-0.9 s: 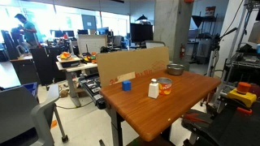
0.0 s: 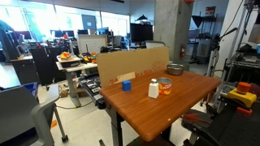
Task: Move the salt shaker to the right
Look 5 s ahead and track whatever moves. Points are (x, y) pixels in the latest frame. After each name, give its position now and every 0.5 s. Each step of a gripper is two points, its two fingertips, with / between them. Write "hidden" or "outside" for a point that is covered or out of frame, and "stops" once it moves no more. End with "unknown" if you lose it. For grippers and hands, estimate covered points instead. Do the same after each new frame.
white salt shaker: (154, 89) (154, 89) (154, 89) (154, 89) (154, 89) (154, 89) (154, 90) (158, 89) (157, 78) (163, 51) (178, 62)
gripper: outside/(258, 22) (231, 30)/(214, 34) (199, 45)/(184, 50) (175, 56)/(160, 63) (161, 67)/(148, 75) (155, 73)/(142, 83) (152, 80)/(144, 87) (159, 81)/(155, 85) (153, 65)/(149, 69) (169, 41)/(164, 42) (192, 51)/(188, 53)

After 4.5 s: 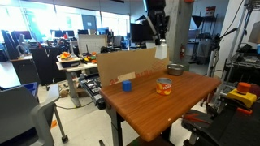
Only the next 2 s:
white salt shaker: (162, 50) (177, 61) (192, 72) (200, 79) (197, 79)
gripper: (167, 41)/(163, 43) (191, 50)/(187, 51) (201, 68)/(197, 70) (199, 73)/(195, 75) (197, 73)/(189, 79)

